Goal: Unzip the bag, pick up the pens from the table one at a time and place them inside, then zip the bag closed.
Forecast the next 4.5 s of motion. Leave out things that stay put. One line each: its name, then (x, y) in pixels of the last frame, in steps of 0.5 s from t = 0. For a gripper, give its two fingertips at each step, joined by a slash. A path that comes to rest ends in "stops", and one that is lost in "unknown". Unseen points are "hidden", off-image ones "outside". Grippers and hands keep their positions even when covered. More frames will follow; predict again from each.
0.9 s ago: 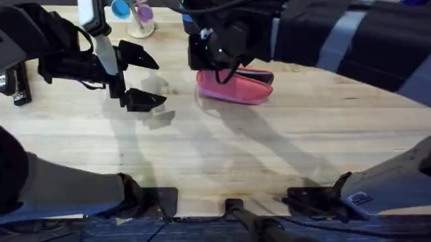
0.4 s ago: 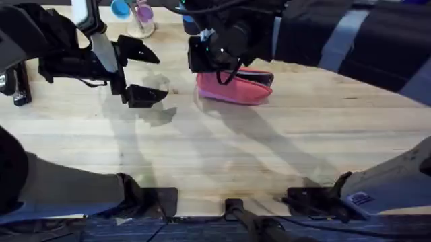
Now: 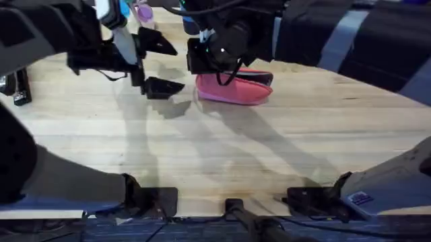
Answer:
robot's left gripper: (177, 54)/(183, 83) (193, 61)/(197, 86) (204, 64)/(206, 86) (205, 76)/(205, 76) (205, 76)/(205, 76) (208, 77)/(208, 77) (209, 77)/(209, 77) (209, 77)/(209, 77) (206, 76)/(206, 76) (205, 64)/(208, 87)
robot's right gripper: (199, 66)/(200, 66) (199, 66)/(200, 66) (199, 66)/(200, 66) (210, 67)/(210, 67) (250, 66)/(250, 66) (282, 66)/(282, 66) (284, 77)/(284, 77) (284, 82)/(284, 82) (284, 62)/(316, 67) (284, 63)/(316, 66)

